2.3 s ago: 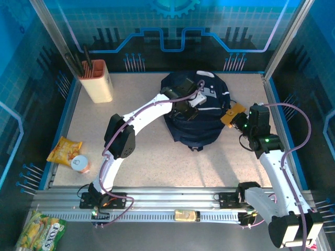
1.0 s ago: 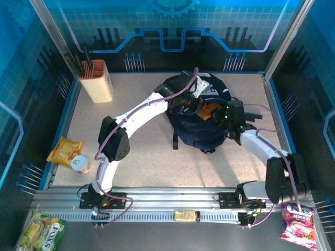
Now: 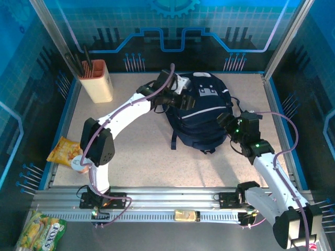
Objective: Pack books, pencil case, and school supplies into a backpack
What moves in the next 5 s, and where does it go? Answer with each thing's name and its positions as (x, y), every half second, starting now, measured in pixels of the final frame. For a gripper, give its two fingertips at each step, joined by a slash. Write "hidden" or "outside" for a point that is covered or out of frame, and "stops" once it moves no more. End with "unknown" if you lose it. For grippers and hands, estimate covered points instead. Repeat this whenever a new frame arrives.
navy blue backpack: (198, 111) (198, 111) (198, 111) (196, 110) (188, 108) (184, 107) stops
left gripper: (194, 100)/(192, 108) (178, 94)/(178, 102) (181, 98)/(181, 106) (177, 104)/(178, 108) (171, 108)/(173, 112) (172, 106)/(173, 110) stops
right gripper: (218, 121)/(222, 115) (213, 122)/(217, 116) (209, 121)/(213, 115) (208, 122)/(211, 117) (204, 114)/(205, 110) (194, 118)/(195, 113) (184, 122)/(185, 117) (177, 121)/(179, 117) (175, 120)/(176, 118) (180, 124)/(181, 122) (185, 127)/(186, 125)

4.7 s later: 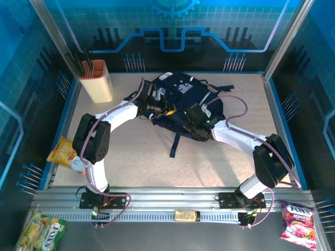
navy blue backpack: (185, 107) (185, 107) (185, 106) (185, 106) (185, 105) (185, 105) (185, 105) (184, 103) (182, 103) (170, 107) (167, 108)
left gripper: (174, 106)/(175, 110) (173, 106)/(175, 111) (173, 106)/(174, 110) (172, 105)/(173, 109) (172, 105)/(174, 109) (171, 104)/(173, 108) (171, 104)/(173, 108) (169, 101)/(170, 106) (164, 103)/(166, 107) (152, 109)/(154, 113) (152, 110)/(154, 113)
right gripper: (184, 127)/(185, 124) (186, 127)/(187, 125) (187, 127)/(188, 123) (188, 125)/(189, 121) (193, 125)/(194, 122) (193, 126)/(193, 121) (188, 127)/(188, 123) (196, 127)/(195, 124) (192, 128)/(191, 125) (167, 130)/(166, 128) (161, 131)/(160, 129)

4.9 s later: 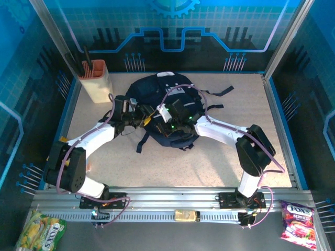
navy blue backpack: (166, 108) (167, 108) (167, 108) (167, 108) (179, 109) (180, 108) stops
left gripper: (152, 109)/(154, 113) (153, 112)/(155, 116) (154, 113)/(155, 116) (153, 112)/(155, 116) (155, 99)/(157, 103) (151, 99)/(152, 103) (158, 105)/(159, 109) (153, 107)/(155, 112) (132, 110)/(136, 117) (111, 113)/(117, 123) (107, 116)/(118, 124)
right gripper: (161, 131)/(160, 129) (162, 131)/(161, 129) (174, 131)/(173, 129) (193, 122)/(192, 120) (191, 133)/(190, 130) (174, 132)/(173, 129) (172, 131)/(171, 129) (186, 133)/(187, 131) (206, 126)/(221, 130) (227, 120)/(254, 128) (227, 119)/(257, 126)

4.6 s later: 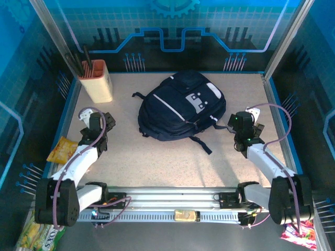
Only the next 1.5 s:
left gripper: (107, 114)/(114, 124) (107, 116)/(119, 123) (107, 119)/(124, 122) (107, 121)/(129, 121)
right gripper: (231, 118)/(261, 128) (226, 119)/(256, 126) (221, 120)/(251, 123) (217, 121)/(246, 121)

